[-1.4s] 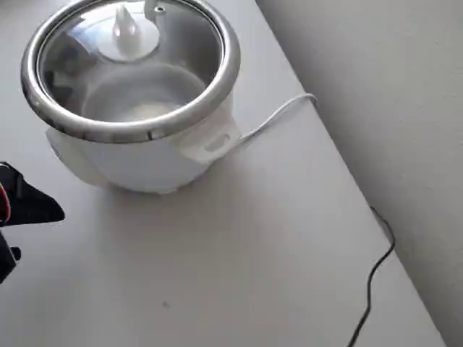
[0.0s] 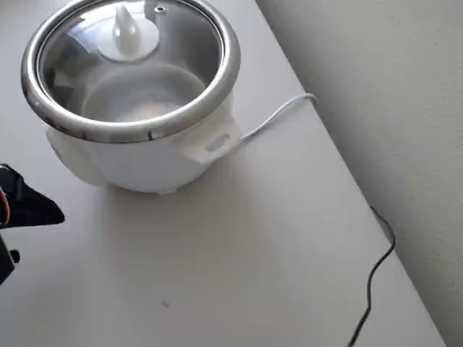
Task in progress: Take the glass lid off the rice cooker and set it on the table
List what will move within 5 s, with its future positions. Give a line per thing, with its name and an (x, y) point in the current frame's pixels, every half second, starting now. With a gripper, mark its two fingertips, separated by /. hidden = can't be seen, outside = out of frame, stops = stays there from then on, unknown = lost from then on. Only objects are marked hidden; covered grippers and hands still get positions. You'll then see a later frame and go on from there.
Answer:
glass lid with white handle: (130, 56) (130, 56) (130, 56) (130, 56) (130, 56) (130, 56) (104, 49) (61, 39) (17, 29) (70, 199) (114, 292)
black robot gripper: (63, 216)/(62, 220) outside outside outside outside (139, 24)/(122, 31) outside outside outside outside (126, 265)/(122, 268)

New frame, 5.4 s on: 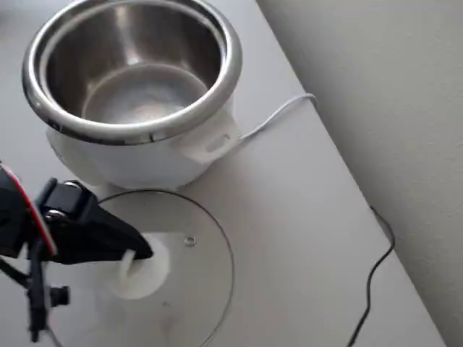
glass lid with white handle: (139, 274) (155, 276) (171, 278) (187, 280) stops
black robot gripper: (152, 252)/(148, 256) (127, 237)/(123, 242) (102, 222)/(99, 228) (77, 207)/(74, 215) (62, 208)/(60, 214) (51, 209)/(49, 213) stops

